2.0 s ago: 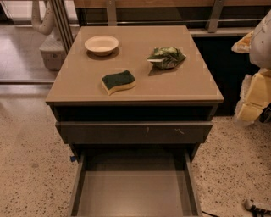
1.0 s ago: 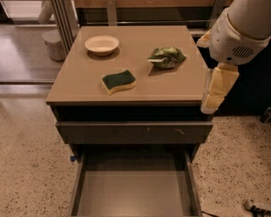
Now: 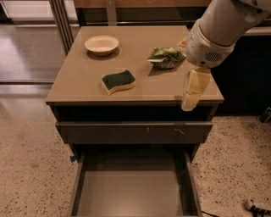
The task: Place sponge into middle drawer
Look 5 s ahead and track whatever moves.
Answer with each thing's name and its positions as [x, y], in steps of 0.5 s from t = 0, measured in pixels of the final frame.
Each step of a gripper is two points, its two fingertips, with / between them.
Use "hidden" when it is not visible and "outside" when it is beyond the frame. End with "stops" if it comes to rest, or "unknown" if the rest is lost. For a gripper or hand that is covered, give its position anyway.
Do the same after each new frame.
robot gripper: [186, 109]/[177, 47] [178, 101]/[168, 40] [167, 93]/[153, 37] [156, 89]/[140, 37] [148, 92]/[132, 42] [145, 91]/[128, 42] [138, 89]/[119, 43] [131, 90]/[112, 47] [127, 94]/[109, 53] [126, 97]/[108, 57] [126, 98]/[109, 60]

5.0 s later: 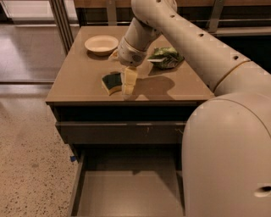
green and yellow sponge: [119, 82] [119, 82] [119, 83] [119, 83] [119, 84] [119, 84] [119, 84] [118, 84] [117, 83] [118, 85] [119, 88]
robot gripper: [126, 98]/[109, 60] [126, 99]/[109, 61] [123, 97]/[110, 66] [118, 94]/[111, 74] [117, 92]/[111, 76] [117, 92]/[111, 77] [117, 92]/[111, 77] [117, 92]/[109, 75] [116, 92]/[108, 73] [117, 94]/[109, 75] [118, 99]/[110, 78]

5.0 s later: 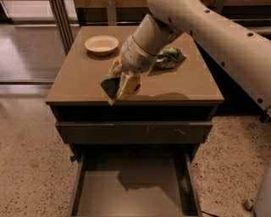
green and yellow sponge: [119, 88] [120, 96] [119, 103] [117, 116] [117, 127] [121, 135] [126, 142] [132, 154] [134, 158] [138, 165] [142, 175]
robot gripper: [118, 99]/[110, 78] [120, 108]/[110, 86] [119, 115]/[109, 93] [117, 130]/[106, 105] [117, 142]/[105, 115] [122, 150]/[110, 125] [127, 156]/[115, 133] [133, 167]/[123, 144] [135, 171]/[126, 147] [139, 178]/[129, 155] [142, 187]/[134, 165]

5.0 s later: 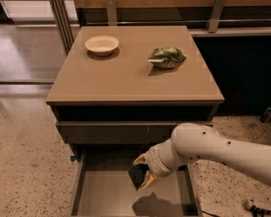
green and yellow sponge: [142, 175] [142, 183] [141, 188] [140, 188] [138, 188] [137, 190] [135, 192] stops
robot gripper: [142, 187]/[134, 165] [141, 195]/[134, 172] [141, 199]/[135, 177] [140, 199]/[134, 177] [138, 198]/[133, 178] [138, 199]/[132, 180] [137, 201]/[131, 182] [136, 200]/[131, 182] [136, 200]/[131, 182] [137, 202]/[131, 179] [140, 208]/[131, 172]

